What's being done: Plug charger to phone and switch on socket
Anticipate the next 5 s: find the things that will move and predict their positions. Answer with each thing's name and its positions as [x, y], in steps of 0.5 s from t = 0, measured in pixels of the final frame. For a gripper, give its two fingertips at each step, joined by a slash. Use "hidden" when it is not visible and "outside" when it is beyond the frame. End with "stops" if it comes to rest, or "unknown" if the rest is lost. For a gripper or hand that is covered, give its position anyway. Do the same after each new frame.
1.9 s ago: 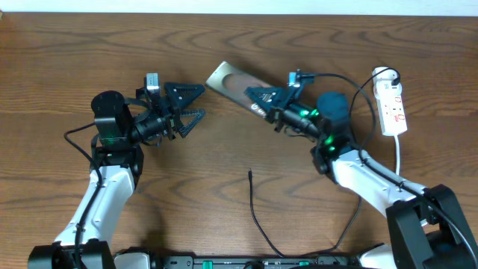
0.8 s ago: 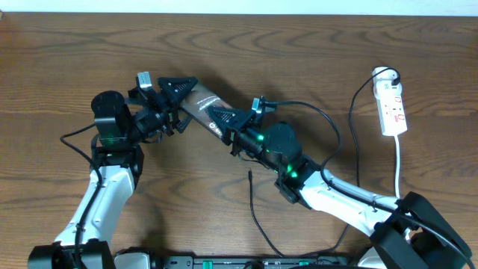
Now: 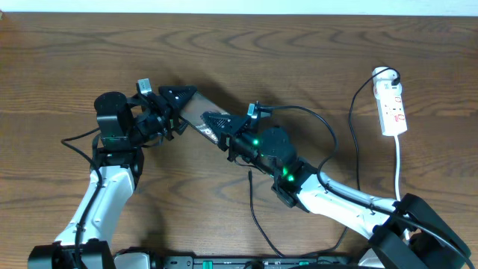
Galaxy smartphone: [204, 117] [204, 119] [202, 120] [202, 120] [201, 119] [200, 119] [182, 116] [157, 123] stops
robot's left gripper: [195, 105]/[195, 89] [194, 101]/[194, 92] [194, 100]/[194, 94] [193, 98]/[193, 95] [193, 97]/[193, 96] [193, 97]/[193, 96] [169, 95]/[169, 94] [146, 100]/[146, 99] stops
robot's right gripper: [205, 117]/[205, 117] [205, 118]/[205, 119] [202, 121]/[202, 121] [202, 121]/[202, 121] [201, 121]/[201, 121] [196, 114]/[197, 138] [197, 112]/[201, 136] [208, 114]/[221, 130] [226, 127]/[249, 143] [240, 160]/[274, 168] [245, 174]/[280, 182]

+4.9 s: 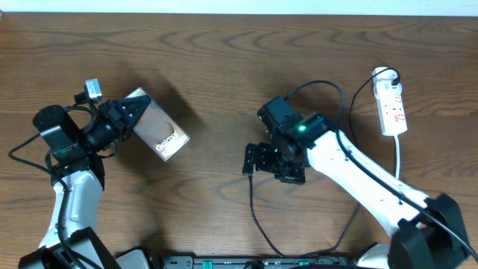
robot's right gripper: [245, 171]/[280, 179] [245, 182]/[280, 190] [242, 182]/[276, 188] [237, 178]/[272, 181] [232, 177]/[266, 177] [231, 179]/[263, 179] [232, 178]/[264, 178] [234, 181]/[264, 181] [237, 183]/[259, 183] [244, 184]/[253, 184] [247, 184]/[249, 184]

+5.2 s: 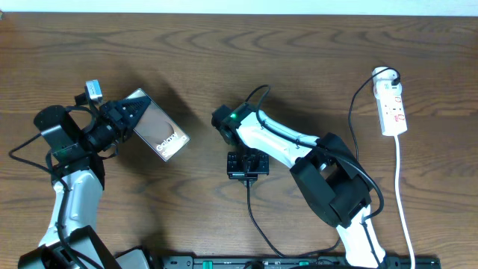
black charger cable plug: [248, 176] [255, 161] [255, 134] [231, 124] [223, 129] [211, 146] [197, 160] [191, 166] [188, 169] stops
robot's left gripper: [148, 100]/[148, 99] [148, 100]/[148, 99] [148, 100]/[148, 99] [149, 101]/[149, 100] [150, 101]/[150, 101] [151, 100]/[152, 99] [153, 101]/[153, 101] [153, 101]/[153, 101] [153, 101]/[153, 101] [154, 102]/[154, 102] [162, 103]/[162, 103]
robot's right gripper: [248, 184]/[248, 184] [253, 179]/[253, 179] [258, 133]/[258, 133] [230, 134]/[230, 134] [224, 135]/[224, 135] [210, 156]/[210, 156] [197, 168]/[197, 168] [191, 176]/[191, 176] stops

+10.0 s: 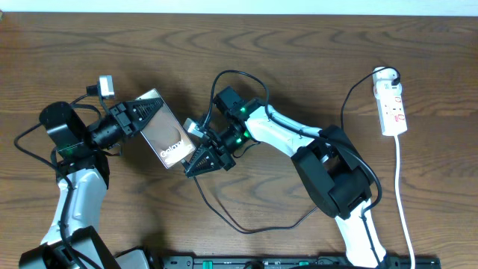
Galaxy smartphone: [164, 129] [164, 128] [164, 128] [164, 128] [163, 128] [163, 128] [162, 127] [159, 124] [157, 122] stops
black charger cable plug: [187, 166] [185, 166] [185, 165] [187, 164] [187, 164] [186, 163] [185, 162] [183, 159] [181, 155] stops
robot's left gripper: [161, 102]/[161, 101] [160, 101]/[161, 101] [160, 101]/[160, 101] [160, 101]/[160, 101] [160, 101]/[160, 101] [160, 101]/[161, 101] [159, 100]/[159, 100] [156, 97]/[156, 97] [154, 95]/[154, 95] [151, 92]/[151, 92] [161, 101]/[161, 101]
robot's right gripper: [187, 174]/[187, 174] [186, 174]/[186, 174] [187, 173]/[187, 173] [188, 171]/[188, 171] [188, 171]/[188, 171] [187, 171]/[187, 171] [186, 169]/[186, 169] [182, 164]/[182, 164] [180, 161]/[180, 161] [178, 158]/[178, 158] [177, 157]/[173, 152]

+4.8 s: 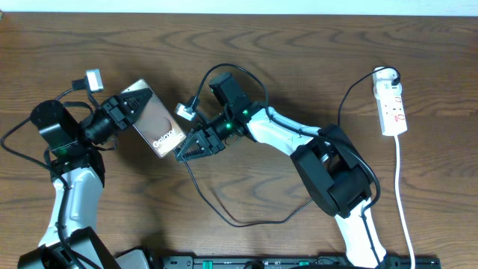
Galaxy smartphone: [153, 118] [161, 127] [149, 131] [134, 134] [134, 134] [147, 146] [161, 157] [175, 168] [175, 170] [175, 170] [178, 168]
black charger cable plug: [178, 152] [182, 161] [172, 166] [161, 168] [161, 168] [173, 176] [186, 184] [199, 192] [199, 194] [199, 195] [202, 193]
robot's left gripper: [151, 93]/[151, 92] [161, 102]/[162, 101] [143, 104]/[143, 104] [129, 107]/[129, 107] [129, 107]/[130, 107] [150, 120]/[151, 120] [163, 137]/[164, 136] [166, 153]/[167, 152] [166, 156]/[167, 156] [166, 157]/[167, 155] [165, 158]/[168, 152]
robot's right gripper: [178, 158]/[177, 157] [178, 160]/[172, 148] [194, 140]/[188, 131] [211, 114]/[221, 118] [240, 120]/[269, 119] [249, 113]/[281, 109] [239, 122]/[272, 115] [236, 125]/[269, 118] stops

